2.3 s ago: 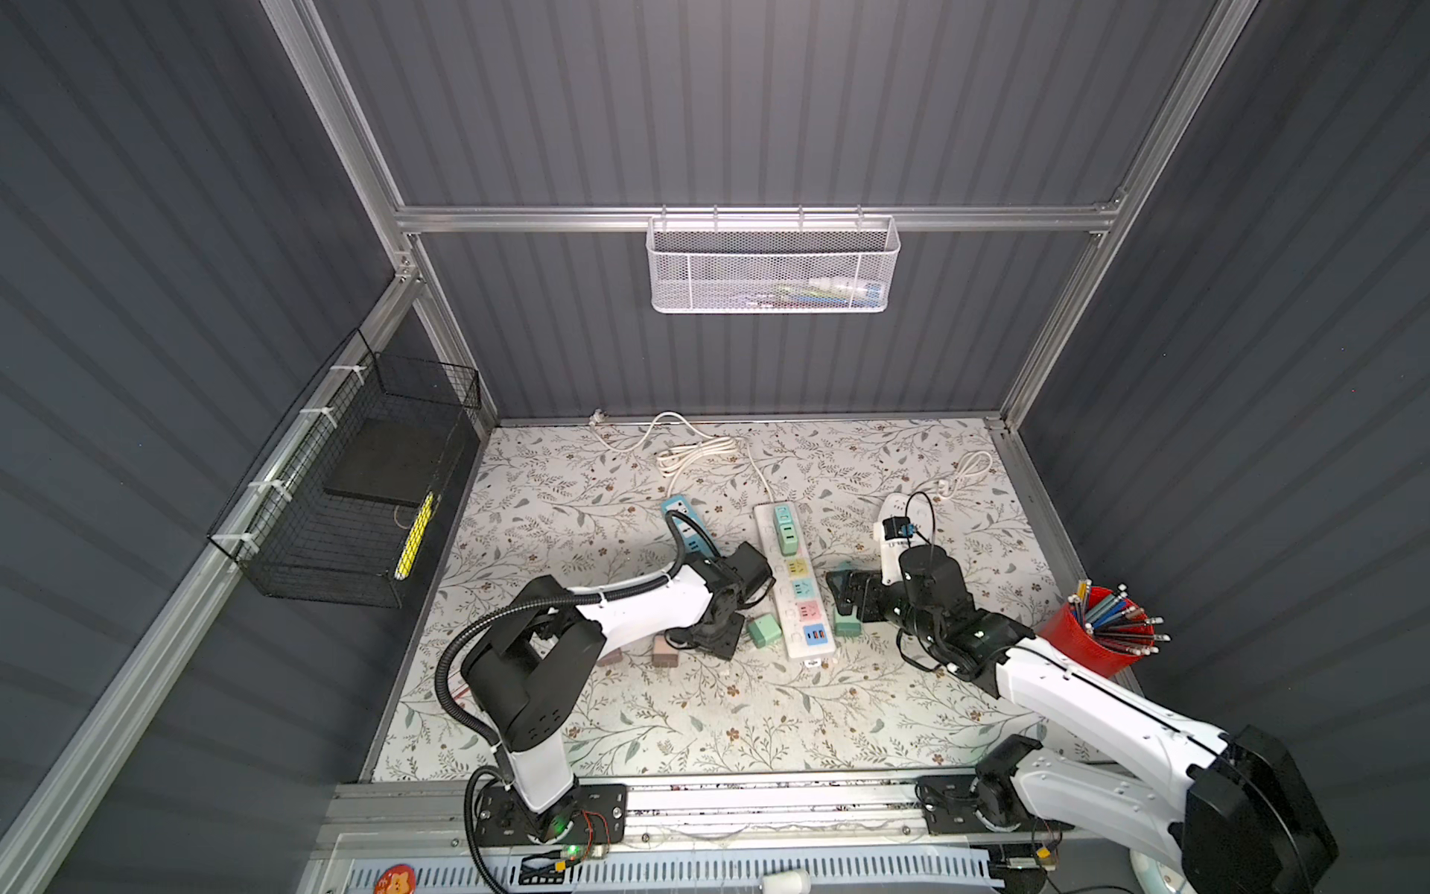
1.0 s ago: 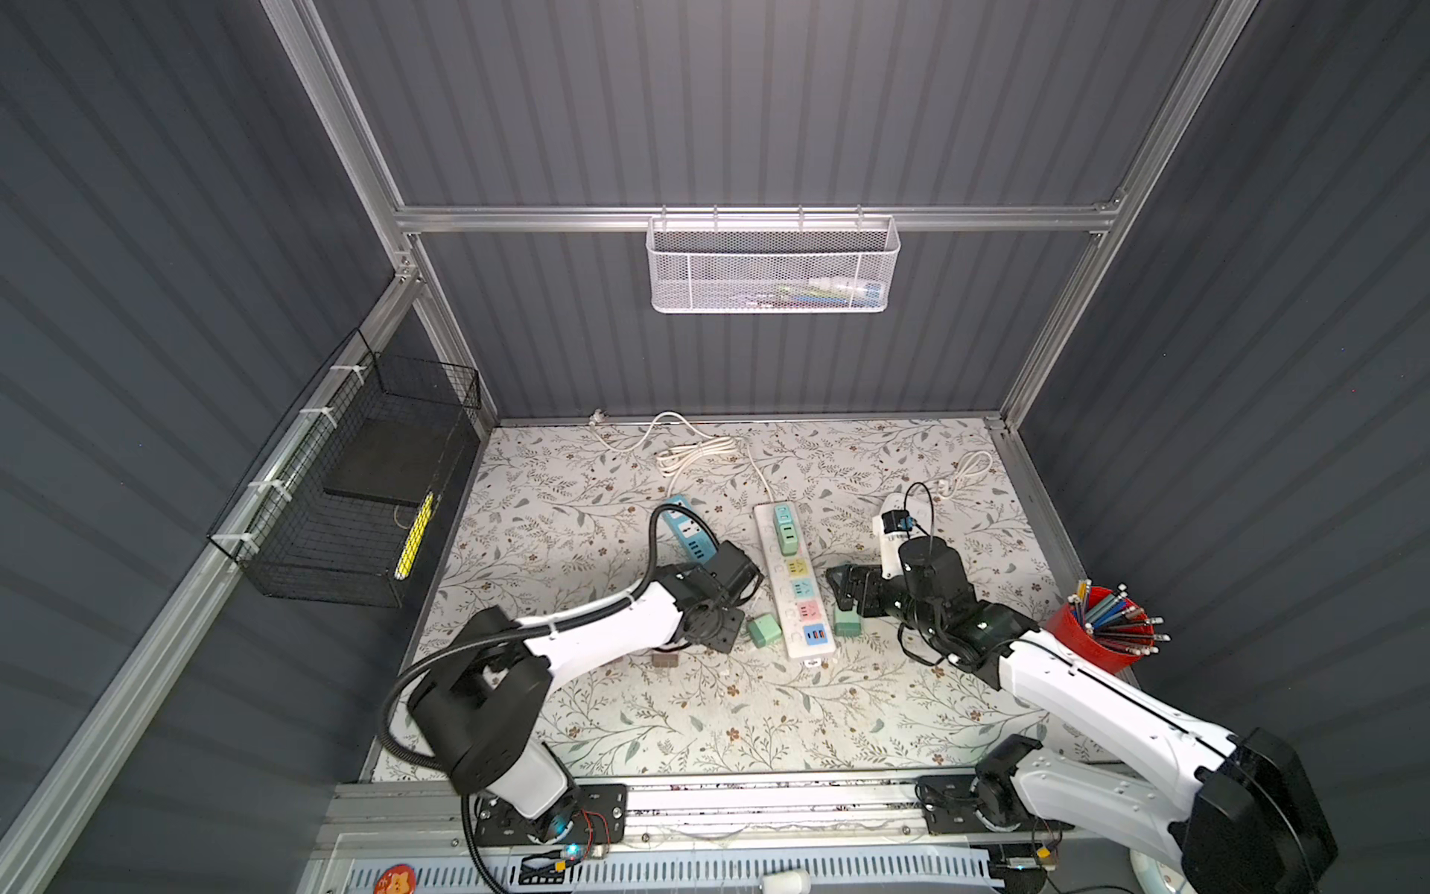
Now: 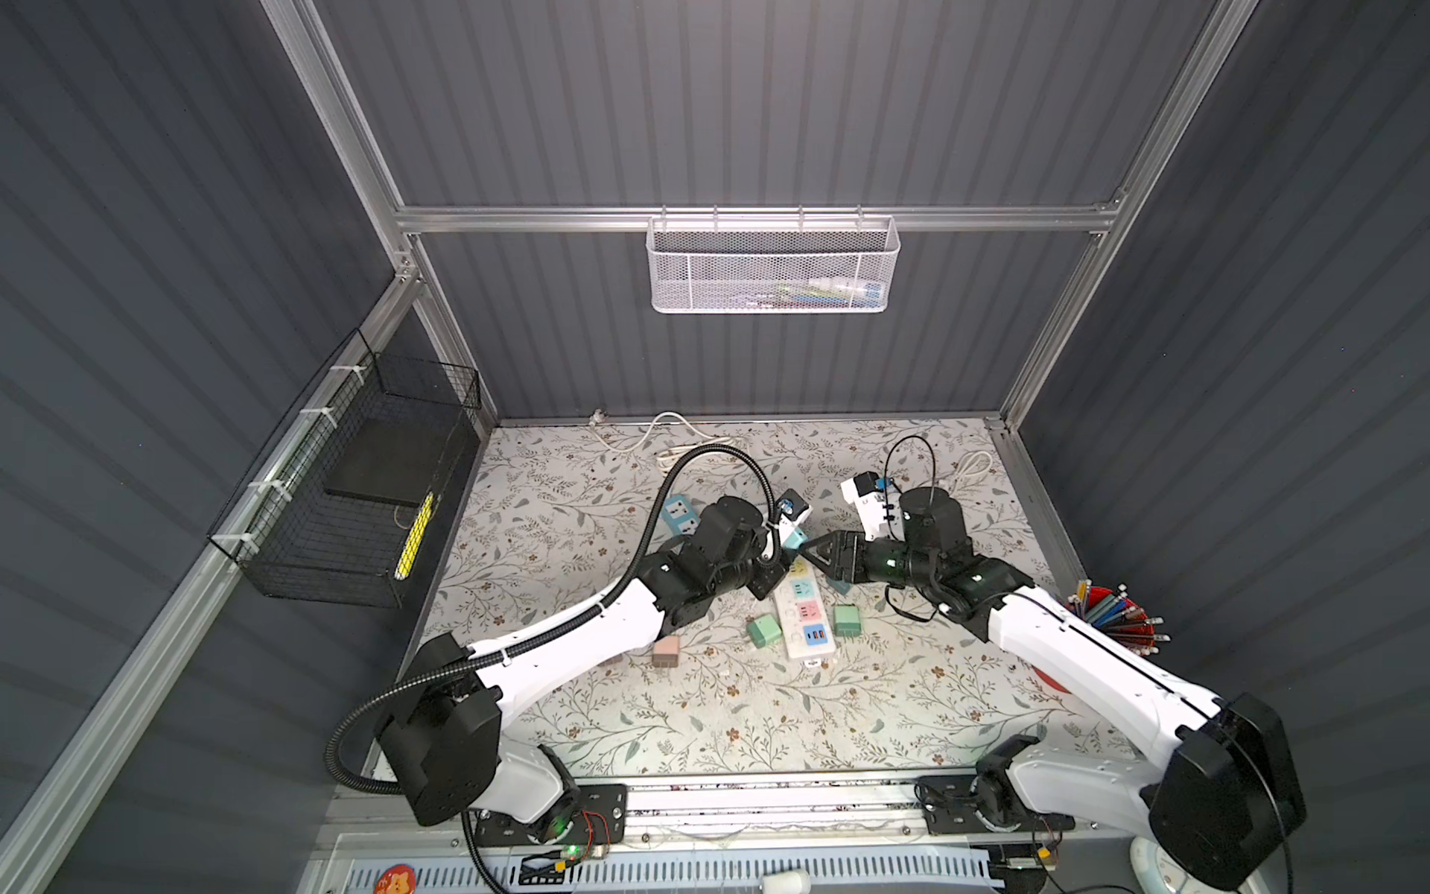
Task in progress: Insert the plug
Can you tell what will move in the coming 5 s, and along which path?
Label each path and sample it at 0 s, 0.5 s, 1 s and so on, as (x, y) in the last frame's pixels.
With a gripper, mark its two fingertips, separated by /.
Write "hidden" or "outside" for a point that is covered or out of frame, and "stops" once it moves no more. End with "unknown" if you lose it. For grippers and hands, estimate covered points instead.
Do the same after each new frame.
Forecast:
robot's left gripper: (781, 535)/(799, 555) (790, 543)/(807, 564) (789, 547)/(807, 567) (718, 500)/(773, 526) (666, 491)/(725, 498) (661, 487)/(722, 493) stops

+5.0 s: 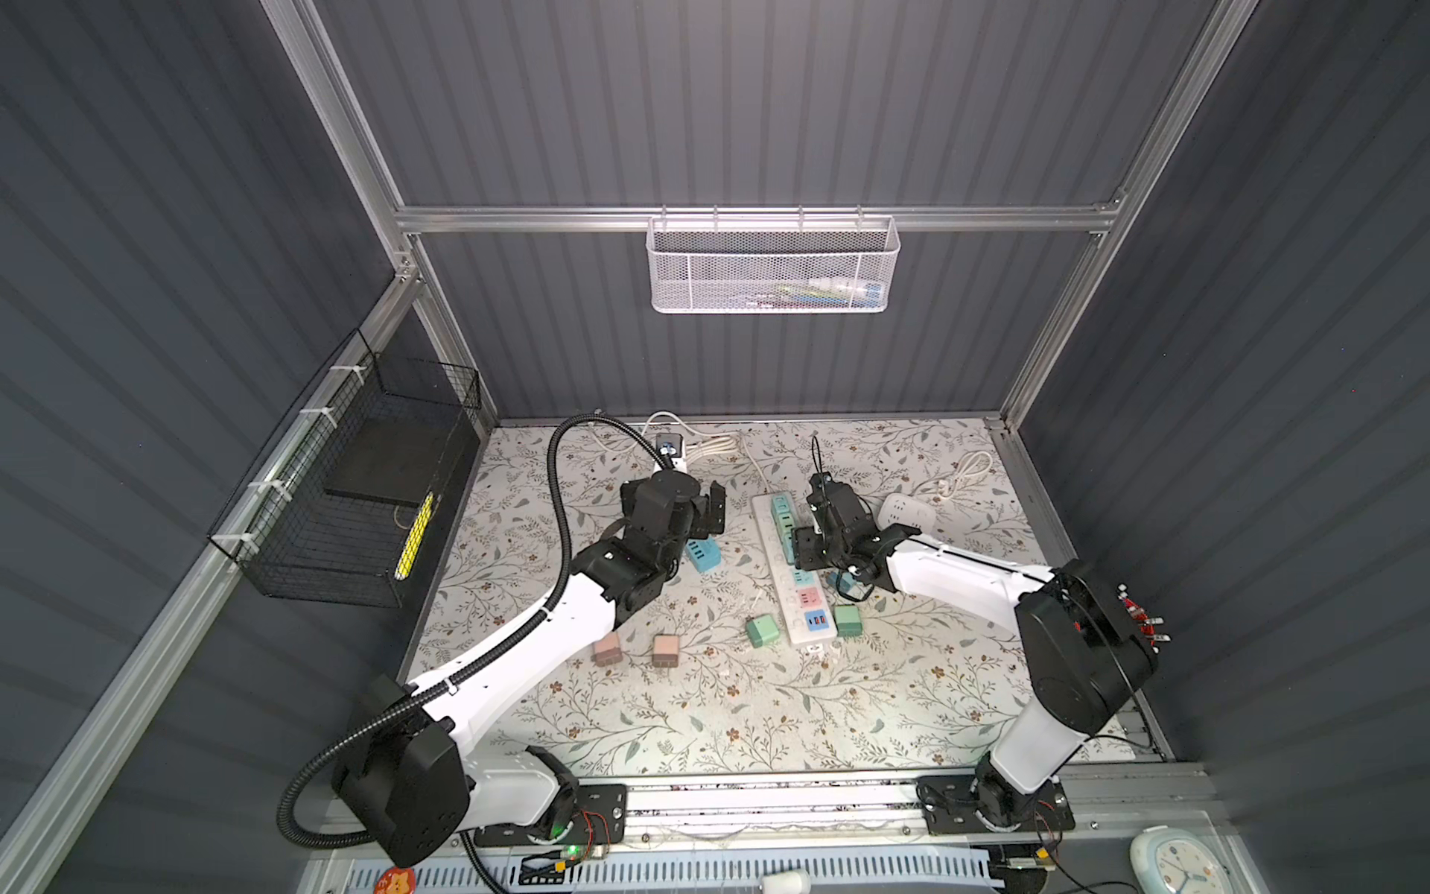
green plug: (762, 630) (762, 630) (762, 630) hidden hidden hidden hidden (791, 572) (795, 572) (801, 572) (805, 565)
robot's left gripper: (652, 482)/(714, 485) (661, 490)/(721, 496) (687, 519)/(738, 533) (734, 607)/(763, 640) (744, 618)/(767, 646) (749, 616)/(769, 639) (747, 623)/(764, 640) (763, 582)/(783, 599) (781, 566)/(800, 585) (785, 570)/(803, 589) (771, 557)/(805, 591)
robot's right gripper: (793, 543)/(827, 538) (806, 528)/(843, 524) (843, 572)/(884, 569) (852, 563)/(891, 565) (848, 567)/(886, 570) (848, 567)/(888, 570) (850, 565)/(888, 567) (841, 570)/(874, 571) (806, 566)/(822, 566) (787, 569)/(798, 570) (789, 566)/(797, 566)

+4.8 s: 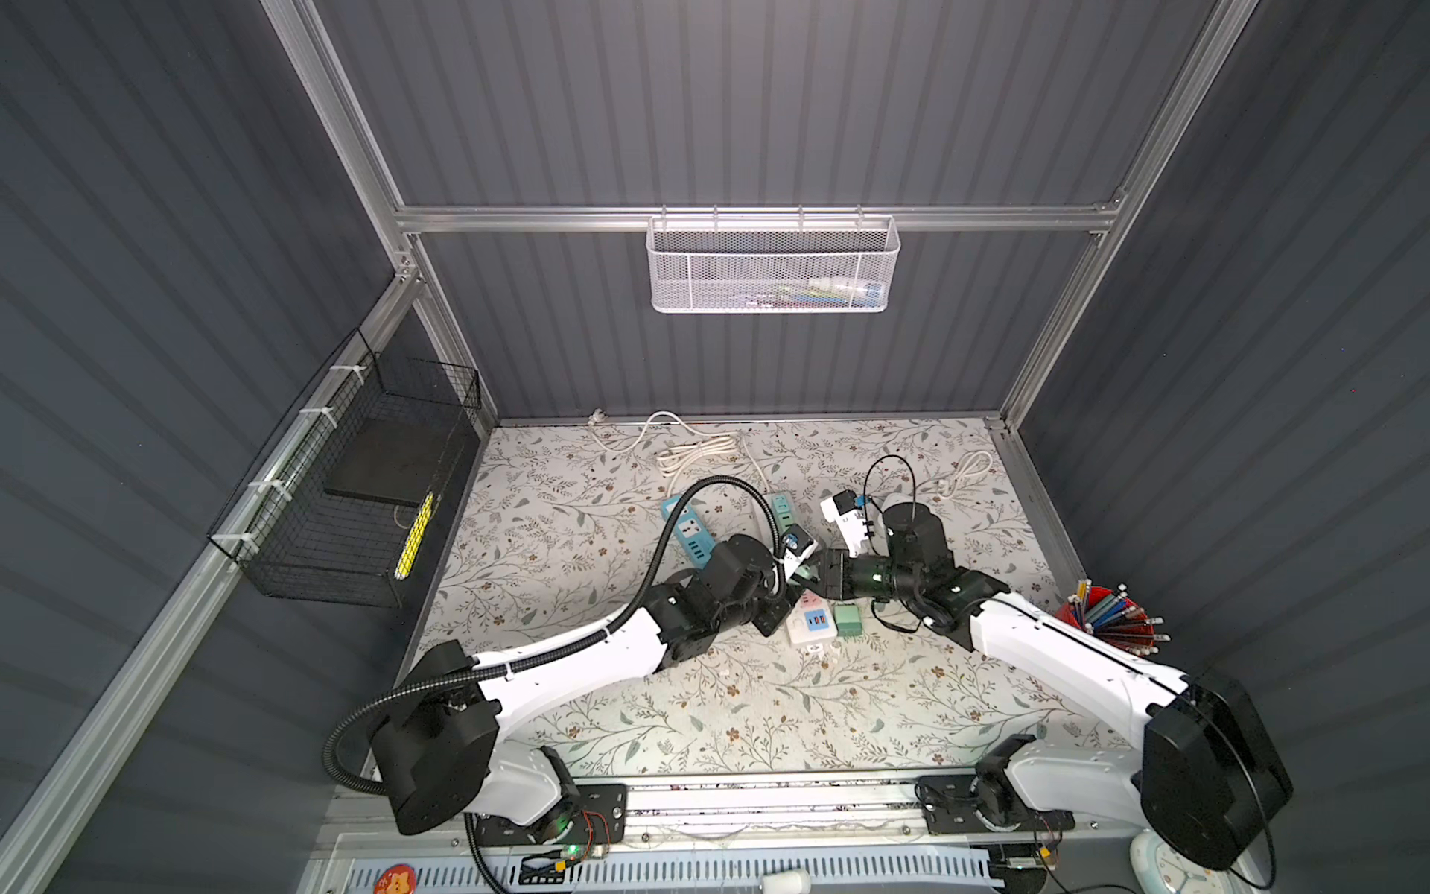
robot's left gripper: (784, 569)/(805, 592) (726, 510)/(784, 540) (665, 501)/(723, 504) (682, 510)/(738, 512) (688, 509)/(744, 512) (687, 507)/(743, 510) (687, 503)/(743, 505) (687, 501)/(743, 503) (687, 500)/(744, 502) (676, 503)/(733, 504) (639, 614)/(682, 615)
robot's right gripper: (785, 571)/(794, 571) (800, 554)/(811, 553) (804, 555)/(817, 552) (801, 567)/(815, 564) (796, 565)/(810, 562) (793, 567)/(807, 564) (791, 570)/(805, 567) (782, 555)/(818, 546) (798, 564)/(832, 558) (805, 551)/(843, 545) (826, 554)/(868, 549)

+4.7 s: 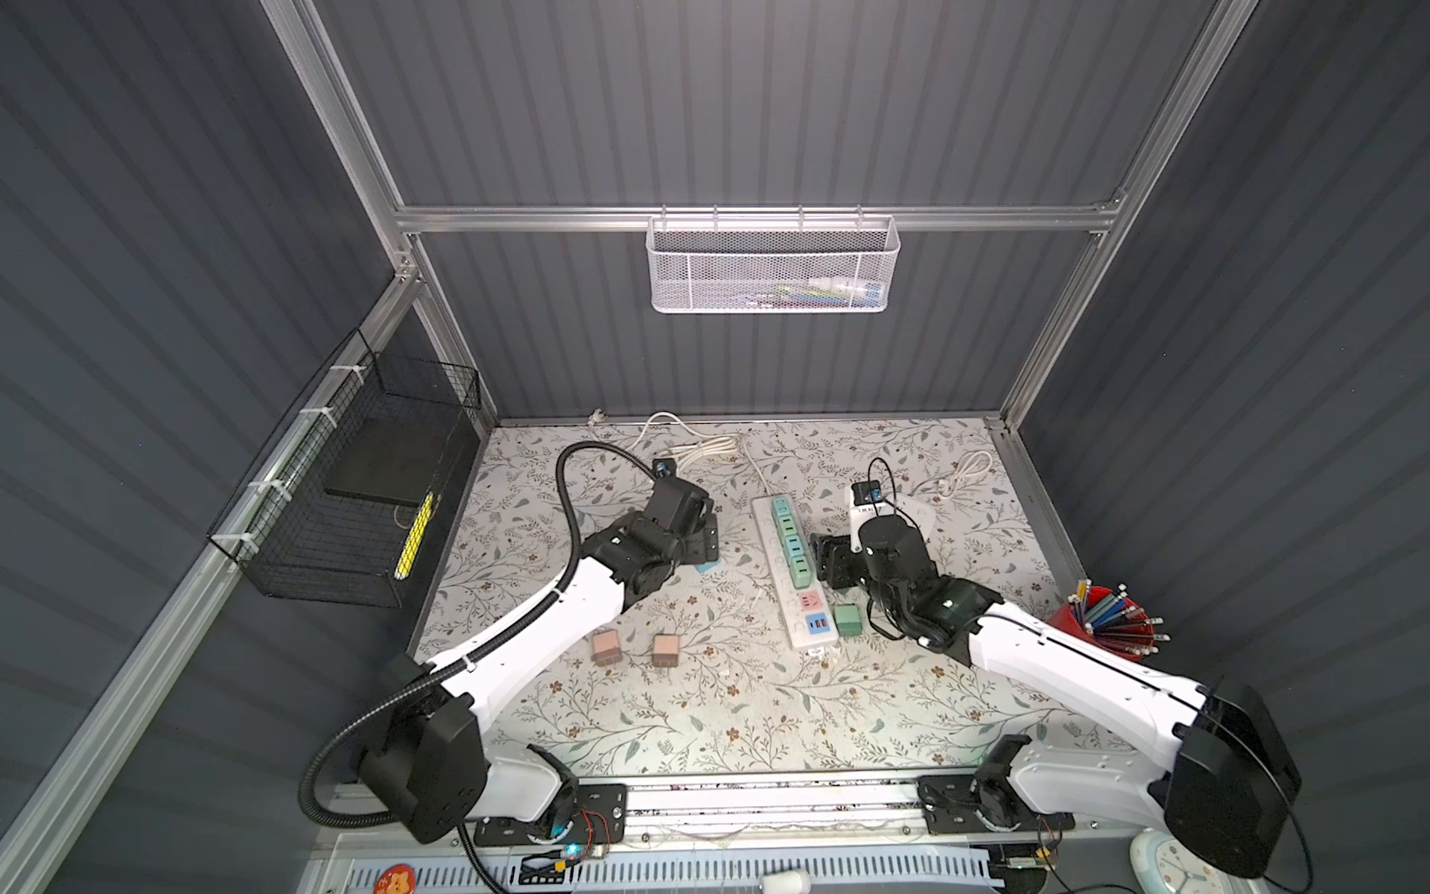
pink plug: (664, 650) hidden hidden hidden hidden hidden (806, 556) (813, 559) (822, 592) hidden hidden
robot's left gripper: (653, 532)/(707, 530) (642, 642)/(683, 646) (646, 657)/(676, 661) (662, 638)/(685, 642) (775, 554)/(794, 571) (789, 553)/(805, 573) (792, 552)/(808, 573) (753, 513)/(802, 553) (689, 497)/(748, 508) stops
robot's right gripper: (812, 538)/(852, 532) (837, 555)/(879, 553) (839, 569)/(880, 568) (840, 569)/(881, 568) (852, 557)/(877, 562) (814, 543)/(830, 545) (789, 553)/(799, 553) (802, 541)/(813, 541) (815, 587)/(829, 585) (813, 587)/(826, 585) (802, 591)/(816, 589)

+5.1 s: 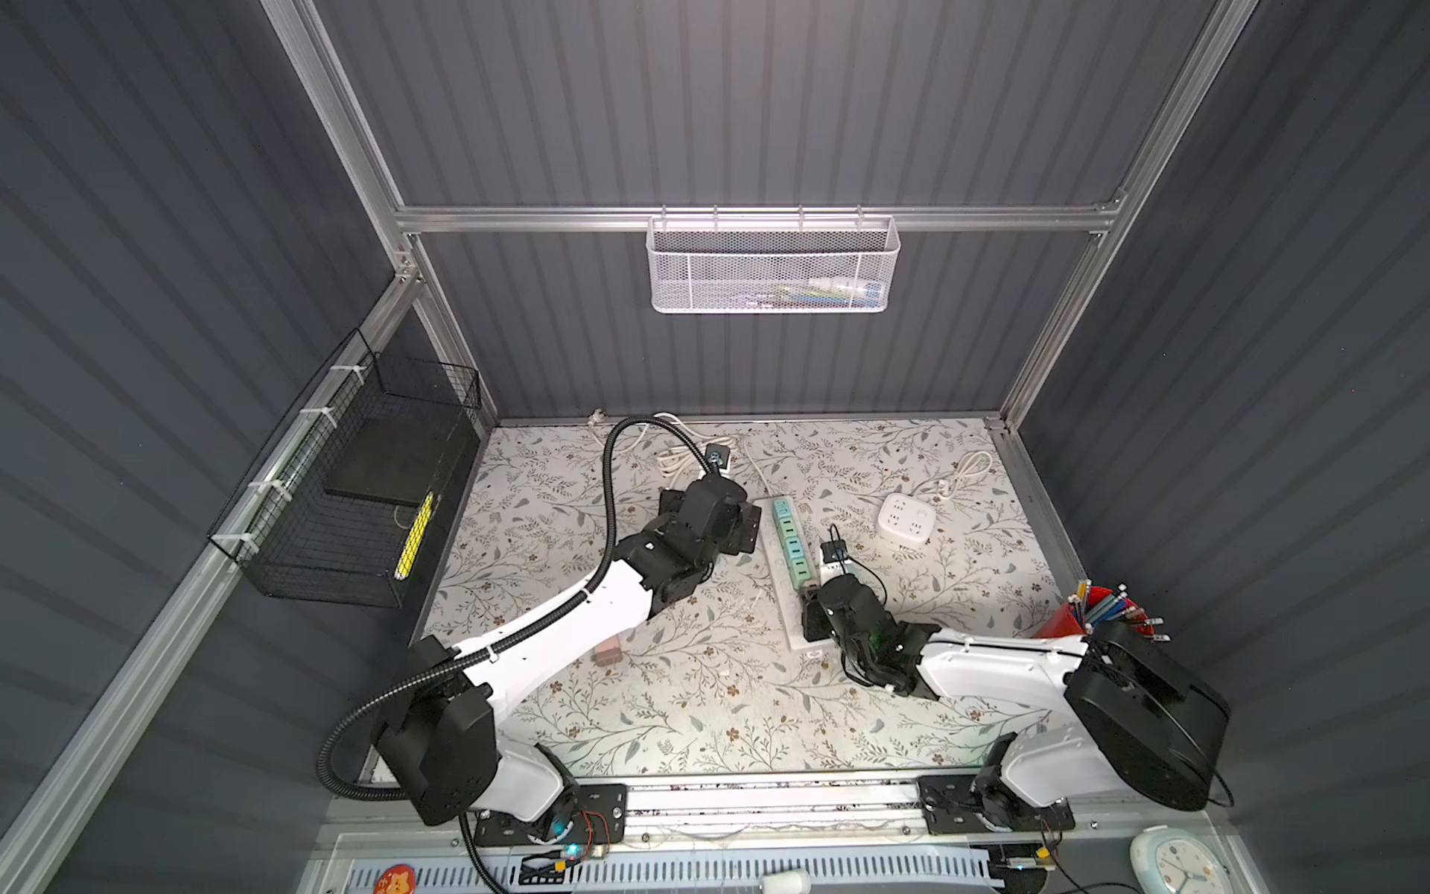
robot's left gripper: (687, 496)/(747, 508) (685, 493)/(745, 504) (683, 488)/(744, 500) (682, 487)/(743, 500) (682, 486)/(743, 499) (687, 489)/(748, 503) (695, 497)/(755, 512) (695, 497)/(755, 512) (648, 493)/(713, 494) (585, 576)/(646, 555) (606, 568)/(666, 550)
robot's right gripper: (801, 591)/(815, 589) (791, 588)/(806, 586) (787, 594)/(822, 586) (796, 579)/(833, 571) (805, 601)/(842, 593) (838, 584)/(871, 583) (835, 622)/(865, 620) (837, 617)/(860, 617) (781, 614)/(804, 608) (728, 632)/(751, 628) (707, 637)/(743, 637)

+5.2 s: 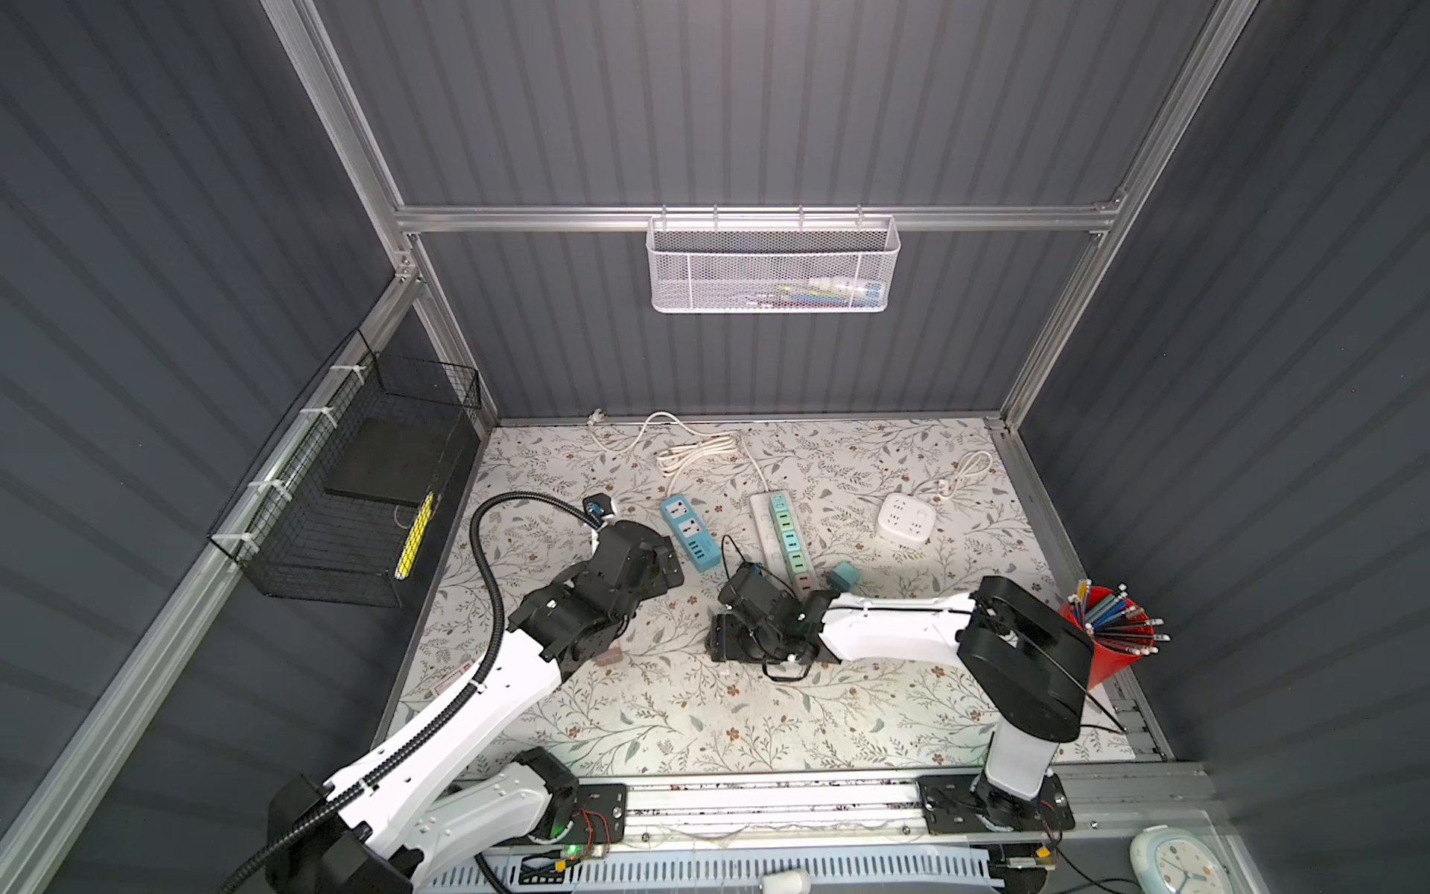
green plug: hidden hidden hidden hidden hidden (783, 606) (786, 606) (793, 599) (808, 582) (824, 564) (824, 564)
robot's left gripper: (608, 566)/(668, 548) (648, 583)/(689, 584) (707, 629)/(740, 646) (716, 636)/(736, 646) (755, 601)/(776, 615) (771, 603)/(791, 620) (771, 603)/(790, 621) (765, 598)/(791, 621) (689, 538)/(750, 551) (652, 543)/(704, 532) (677, 549)/(712, 543)
robot's right gripper: (706, 644)/(741, 646) (756, 590)/(788, 592) (846, 590)/(878, 600) (837, 581)/(869, 590) (807, 572)/(833, 572) (778, 593)/(795, 590) (770, 603)/(781, 601) (770, 603)/(780, 601) (794, 567)/(806, 564) (817, 552)/(831, 549) (815, 557)/(829, 553)

